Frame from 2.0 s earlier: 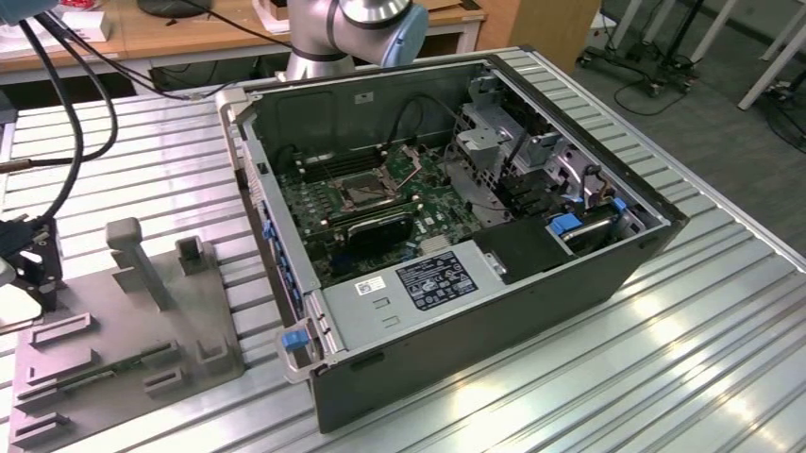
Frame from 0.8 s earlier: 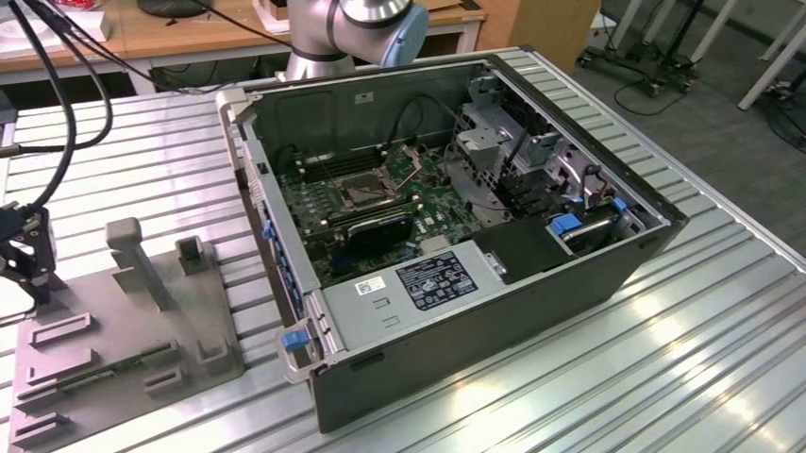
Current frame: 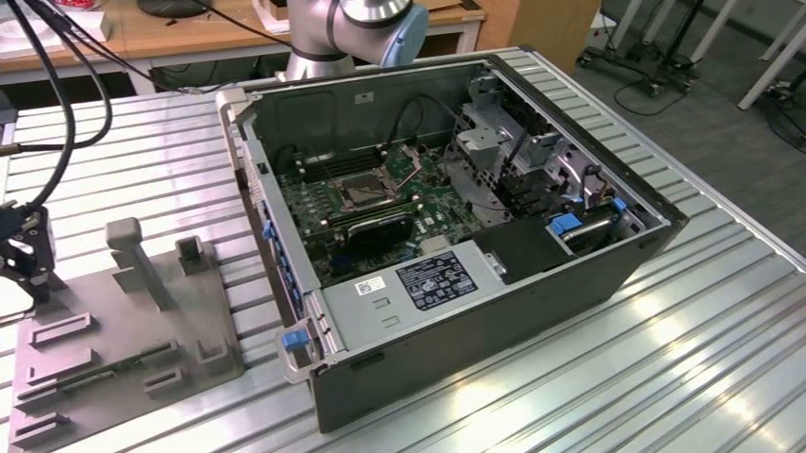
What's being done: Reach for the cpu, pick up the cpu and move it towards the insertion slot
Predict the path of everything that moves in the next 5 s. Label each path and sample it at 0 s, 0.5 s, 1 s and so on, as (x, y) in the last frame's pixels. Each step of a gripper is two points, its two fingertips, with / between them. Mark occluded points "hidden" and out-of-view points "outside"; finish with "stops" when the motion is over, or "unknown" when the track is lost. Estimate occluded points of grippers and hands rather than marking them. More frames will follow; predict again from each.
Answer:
square silver cpu: (5, 296) (4, 293) (3, 291) (2, 289) (1, 286) (1, 283) (0, 280) (0, 278) hidden hidden hidden
gripper: (44, 295)/outside (42, 293)/outside (40, 291)/outside (37, 288)/outside (33, 284)/outside (29, 280)/outside (25, 276)/outside (21, 273)/outside (17, 269)/outside (13, 264)/outside (11, 262)/outside

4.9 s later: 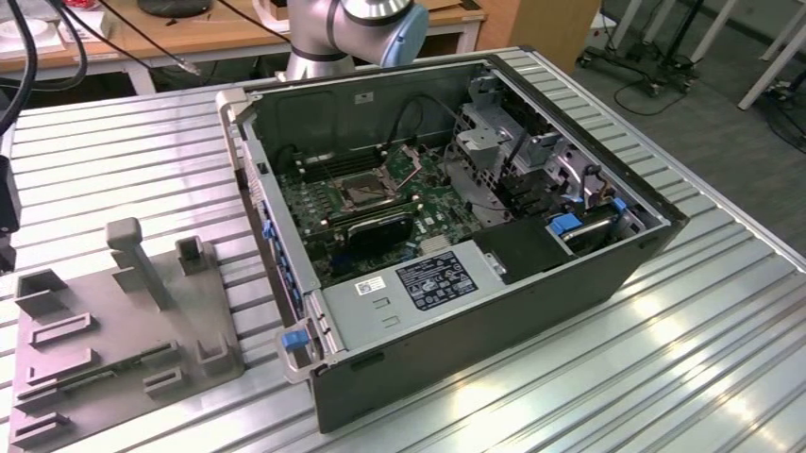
gripper: (11, 262)/outside (10, 262)/outside (9, 261)/outside (7, 258)/outside (3, 255)/outside outside outside (3, 248)/outside (6, 248)/outside (1, 242)/outside outside

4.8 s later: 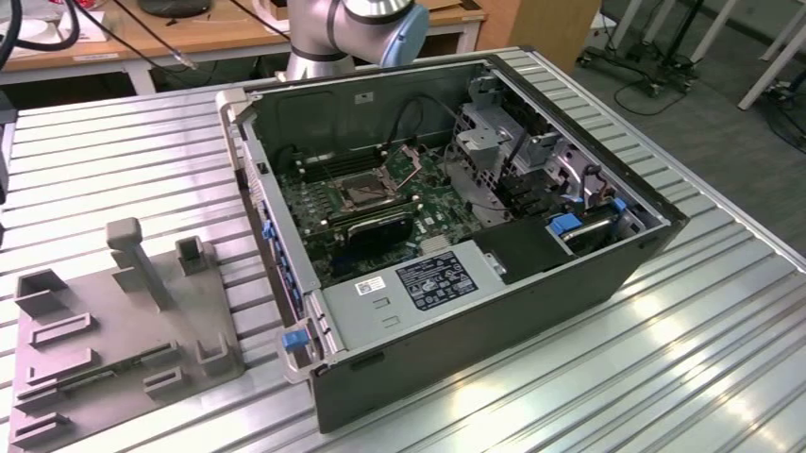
gripper: outside outside outside (6, 232)/outside (11, 231)/outside (12, 230)/outside (14, 230)/outside stops

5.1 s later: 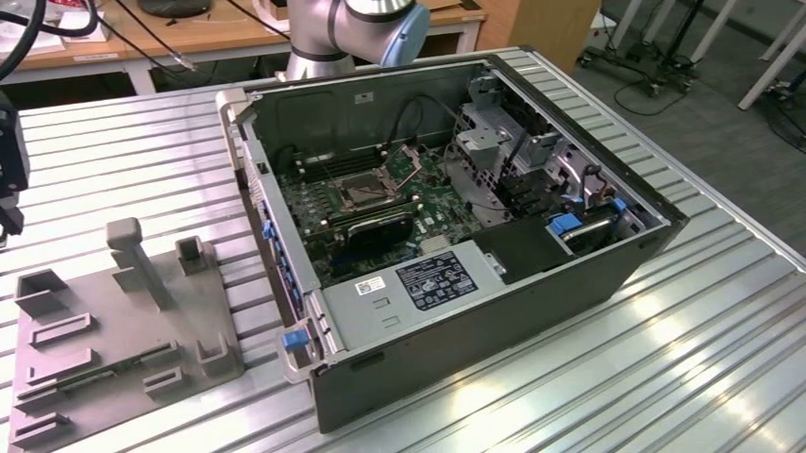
gripper: (18, 227)/outside (19, 226)/outside (20, 226)/outside (24, 225)/outside (27, 225)/outside (30, 224)/outside (33, 224)/outside (36, 223)/outside (39, 222)/outside (42, 222)/outside (46, 221)/outside

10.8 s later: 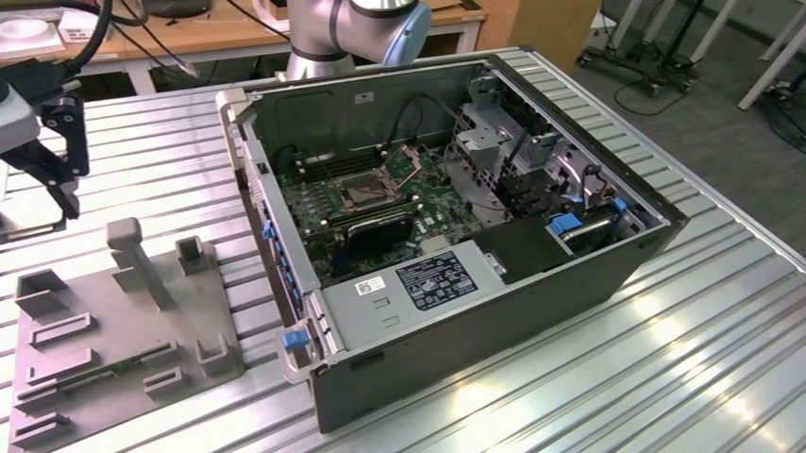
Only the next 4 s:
square silver cpu: (30, 214) (39, 213) (48, 211) (57, 210) (63, 209) (68, 208) (73, 208) stops
gripper: (74, 212)/(9, 226) (81, 210)/(16, 224) (88, 209)/(24, 223) (100, 207)/(37, 221) (105, 207)/(44, 220) (109, 206)/(48, 219) (114, 205)/(53, 219) stops

